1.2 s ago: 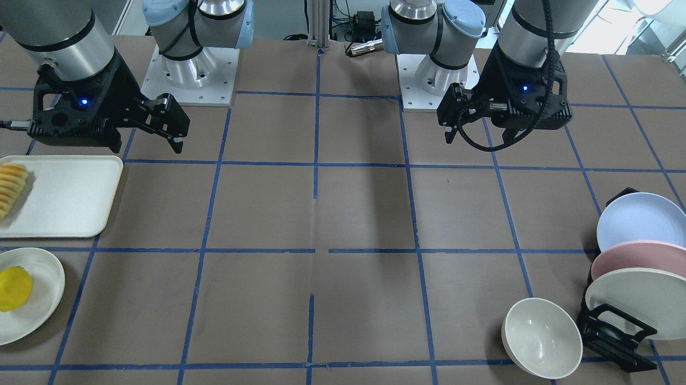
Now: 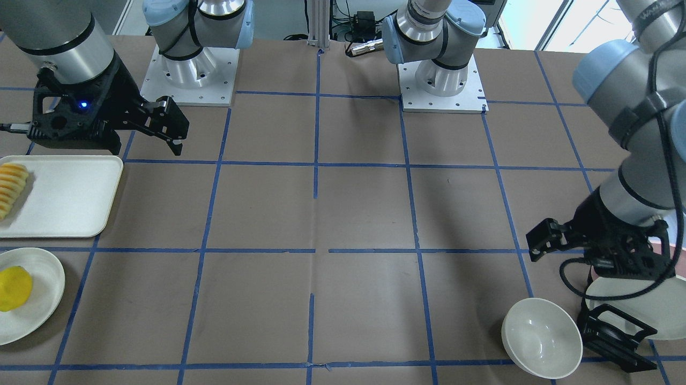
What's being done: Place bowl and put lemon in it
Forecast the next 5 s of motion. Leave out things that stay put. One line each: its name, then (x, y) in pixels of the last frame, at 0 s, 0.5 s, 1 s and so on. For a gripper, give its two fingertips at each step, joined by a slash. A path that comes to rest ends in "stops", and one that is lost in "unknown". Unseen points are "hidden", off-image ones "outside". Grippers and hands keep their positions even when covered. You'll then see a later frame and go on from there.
white bowl: (541, 338) (541, 338) (541, 338) (541, 338) (541, 338) (541, 338) (534, 333) (526, 328) (515, 323) (505, 318) (489, 311)
yellow lemon: (13, 289) (13, 289) (13, 289) (13, 289) (13, 289) (13, 289) (12, 288) (13, 285) (28, 269) (44, 254) (62, 239)
robot's left gripper: (582, 258)/(532, 255) (608, 317)/(559, 309) (595, 332)/(549, 323) (584, 330)/(541, 324) (580, 328)/(538, 325) (569, 327)/(537, 326) (555, 329)/(549, 328) (561, 326)/(561, 326) (555, 316)/(555, 316) (559, 318)/(559, 318) (522, 307)/(522, 307)
robot's right gripper: (178, 152)/(122, 151) (177, 154)/(121, 153) (140, 191)/(87, 186) (51, 239)/outside (15, 267)/outside (16, 281)/outside (26, 290)/outside (19, 292)/outside (6, 278)/outside (37, 260)/(2, 258) (80, 249)/(45, 244)

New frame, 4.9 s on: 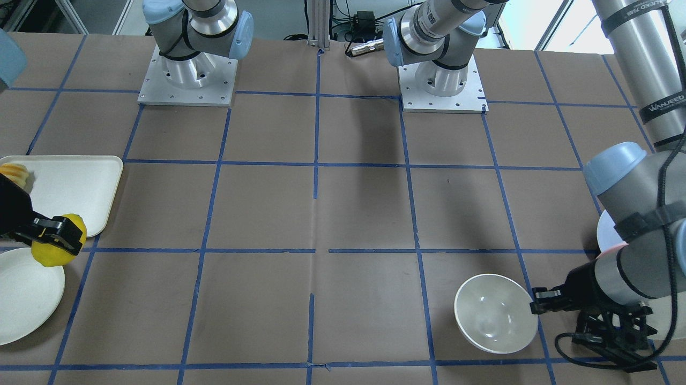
white bowl: (495, 313) (434, 290) (373, 267) (311, 244) stops
yellow lemon: (58, 240) (95, 235) (132, 231) (168, 227) (210, 226) (264, 233) (312, 242) stops
robot's left gripper: (531, 309)/(531, 309) (423, 280)/(423, 280) (355, 248)/(355, 248) (343, 237)/(343, 237) (389, 237)/(360, 239) (464, 195)/(416, 193) (488, 161)/(437, 158) (493, 159)/(441, 157) (497, 156)/(444, 154) stops
robot's right gripper: (76, 250)/(42, 245) (109, 245)/(75, 239) (153, 239)/(120, 231) (188, 235)/(156, 227) (221, 233)/(189, 227) (284, 239)/(253, 236) (326, 245)/(298, 244) (325, 243)/(299, 242) (323, 243)/(296, 242) (327, 243)/(287, 241) (273, 227)/(227, 221)

